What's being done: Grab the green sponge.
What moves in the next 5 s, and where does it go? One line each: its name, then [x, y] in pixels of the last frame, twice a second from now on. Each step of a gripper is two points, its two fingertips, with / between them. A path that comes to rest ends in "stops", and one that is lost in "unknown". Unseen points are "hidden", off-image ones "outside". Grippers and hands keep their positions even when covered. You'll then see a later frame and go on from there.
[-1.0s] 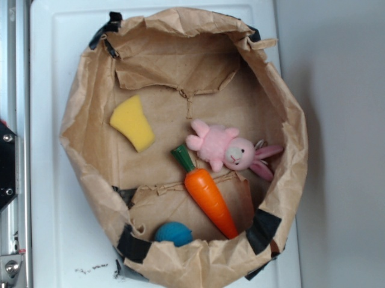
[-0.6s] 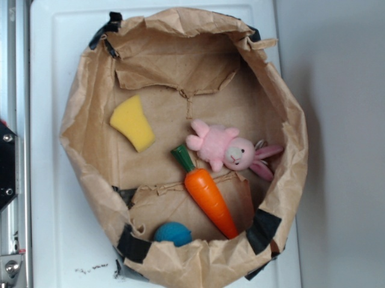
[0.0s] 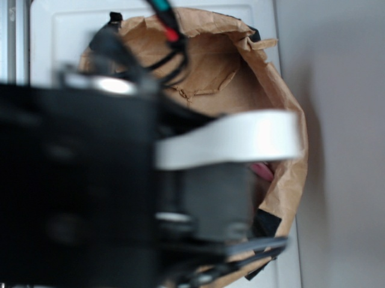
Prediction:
orange toy carrot: hidden hidden [206, 193] [206, 193] [206, 193] [206, 193] [206, 193] [206, 193] [206, 193] [208, 197] [194, 208]
robot's right gripper: [144, 141]/[173, 228] [173, 130]/[211, 211] [122, 88]/[190, 127] [121, 84]/[191, 112] [128, 102]/[189, 127] [136, 99]/[190, 120] [135, 100]/[186, 121] [133, 103]/[183, 125] [108, 109]/[166, 123] [111, 120]/[167, 131] [128, 122]/[179, 133]

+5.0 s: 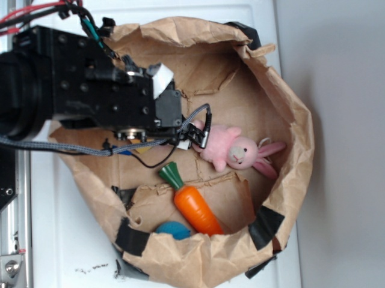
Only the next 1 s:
yellow sponge: [134, 125] [145, 127] [149, 133]
robot's right gripper: [128, 122]/[179, 133] [141, 125]/[175, 130] [147, 132]/[171, 136]

